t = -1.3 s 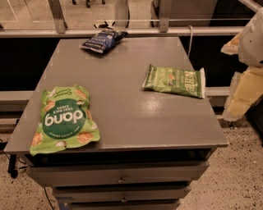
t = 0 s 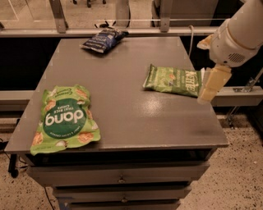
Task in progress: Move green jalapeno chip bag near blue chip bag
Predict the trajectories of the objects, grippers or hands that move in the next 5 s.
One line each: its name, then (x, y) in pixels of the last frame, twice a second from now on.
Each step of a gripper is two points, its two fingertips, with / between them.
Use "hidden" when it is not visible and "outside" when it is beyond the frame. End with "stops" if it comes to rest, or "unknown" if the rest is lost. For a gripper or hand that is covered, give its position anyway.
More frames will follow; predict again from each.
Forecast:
green jalapeno chip bag: (175, 82) (175, 82) (175, 82) (175, 81) (174, 80) (173, 75) (169, 61) (165, 47) (158, 42) (150, 40) (142, 38)
robot gripper with yellow fingers: (202, 102)/(198, 46) (189, 102)/(191, 55) (179, 100)/(184, 63) (174, 96)/(178, 68) (174, 87)/(176, 72) (172, 77)/(173, 70) (168, 64)/(169, 56) (164, 50)/(165, 42) (157, 44)/(158, 36) (149, 42)/(151, 35) (142, 40)/(143, 34)

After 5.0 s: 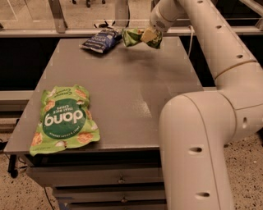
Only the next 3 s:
green jalapeno chip bag: (142, 38) (137, 37) (135, 38) (135, 42) (138, 52) stops
robot gripper with yellow fingers: (142, 40)/(143, 34) (137, 39)/(138, 34) (134, 39)/(136, 34) (133, 43)/(136, 32) (131, 51)/(139, 25) (139, 49)/(151, 20) (155, 43)/(171, 15)

